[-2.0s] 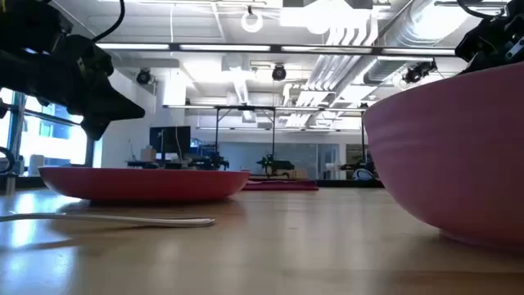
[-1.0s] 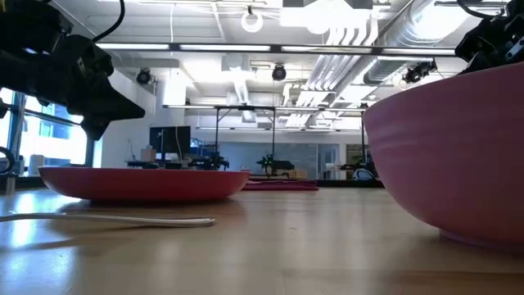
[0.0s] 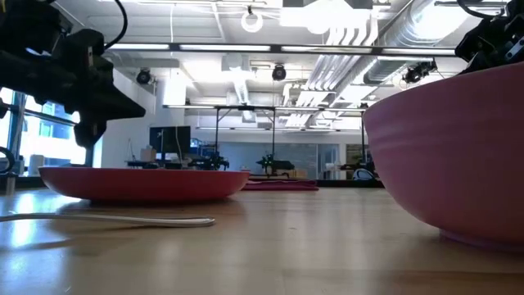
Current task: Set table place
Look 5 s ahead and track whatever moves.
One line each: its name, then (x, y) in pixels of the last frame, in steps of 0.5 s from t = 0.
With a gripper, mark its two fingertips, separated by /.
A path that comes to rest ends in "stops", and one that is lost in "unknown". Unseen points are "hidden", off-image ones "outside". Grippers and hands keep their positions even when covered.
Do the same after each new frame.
red plate: (144, 184) (144, 184) (151, 184) (159, 184) (173, 185) (213, 185) (253, 186) (277, 187) stops
robot's left gripper: (145, 112)/(145, 112) (160, 26)/(160, 26) (173, 85)/(173, 85) (164, 183)/(164, 183) (201, 200)/(201, 200) (285, 192)/(285, 192) (256, 103)/(256, 103) (150, 32)/(150, 32) (133, 26)/(133, 26) (130, 32)/(130, 32) (131, 31)/(131, 31)
robot's right gripper: (428, 97)/(428, 97) (407, 64)/(407, 64) outside outside outside outside outside (260, 102)/(260, 102) (222, 165)/(222, 165) (228, 181)/(228, 181) (233, 168)/(233, 168)

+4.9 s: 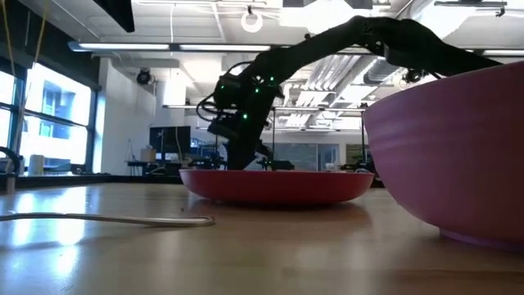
robot's right gripper: (229, 175)/(229, 175) (251, 180)/(251, 180) (251, 177)/(251, 177) (281, 176)/(281, 176) (287, 184)/(287, 184) (295, 188)/(295, 188) (294, 166)/(294, 166) (317, 196)/(317, 196) (304, 159)/(304, 159) (342, 136)/(342, 136) (442, 70)/(442, 70)

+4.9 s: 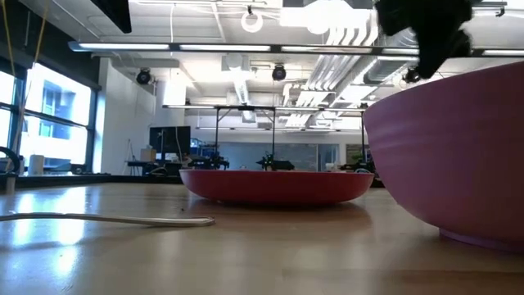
pink bowl: (504, 156) (504, 156) (464, 107) (425, 57) (310, 91) (279, 144) (273, 154) stops
robot's right gripper: (425, 79)/(425, 79) (449, 85)/(449, 94) (483, 163)/(471, 171) (425, 123)/(425, 123) (301, 88)/(301, 88) (290, 159)/(290, 159) (288, 160)/(289, 161) (322, 123)/(328, 122) (375, 158)/(391, 158) (396, 183)/(414, 183) (403, 204)/(420, 205)

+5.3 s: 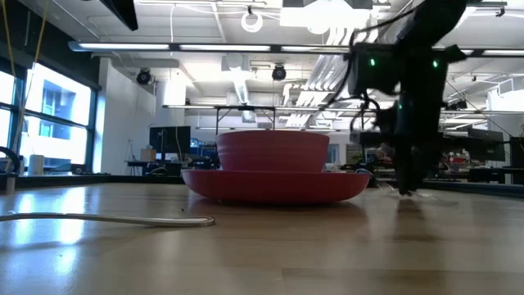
metal fork: (409, 195) hidden hidden (275, 13) (271, 20) (261, 30) (196, 60) (151, 111) (145, 147) (141, 177) (143, 183)
robot's left gripper: (135, 29)/(135, 29) outside (272, 12)/outside (274, 29)/(284, 2) (274, 25)/(276, 21) (273, 36)/(273, 36) (196, 38)/(196, 38) (144, 141)/(144, 141) (141, 189)/(141, 189) (144, 195)/(144, 195) (138, 200)/(147, 191)
robot's right gripper: (400, 194)/(402, 194) (328, 40)/(328, 40) (280, 11)/(280, 11) (267, 9)/(267, 9) (259, 12)/(259, 12) outside outside outside outside outside outside

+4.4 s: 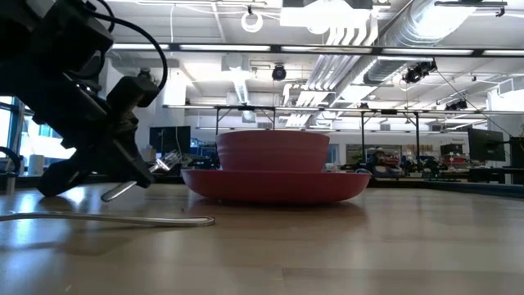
metal fork: (141, 176) (143, 182) (145, 188) (147, 193) (147, 193) (147, 193) (151, 193) stops
robot's left gripper: (146, 193)/(146, 193) (139, 199)/(147, 192) (124, 205)/(139, 192) (103, 190)/(105, 189) (137, 189)/(137, 189) (151, 187)/(151, 187) (163, 181)/(163, 181) (160, 75)/(160, 74) (95, 109)/(90, 91) (67, 206)/(54, 195) (38, 243)/(11, 253)

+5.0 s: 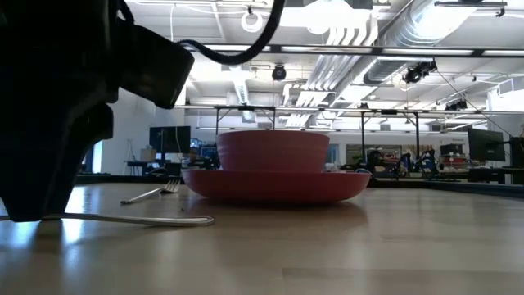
metal spoon: (74, 218) (114, 150) (154, 82) (196, 42) (221, 43) (220, 47) (225, 49) (234, 56) (264, 100) (350, 69) (410, 109)
robot's left gripper: (38, 243)/(11, 253) (47, 247)/(43, 252) (98, 117)/(98, 117) (211, 44)/(211, 44) (217, 46)/(217, 46) (215, 54)/(215, 54) (220, 54)/(220, 54) (223, 53)/(223, 53) outside (194, 15)/(197, 16) (170, 25)/(173, 24)
robot's right gripper: outside outside outside outside (295, 19)/(292, 36) (278, 34)/(274, 56) (271, 29)/(266, 53) (269, 45)/(268, 48) (285, 105)/(285, 105) (372, 49)/(372, 49) (411, 115)/(411, 115)

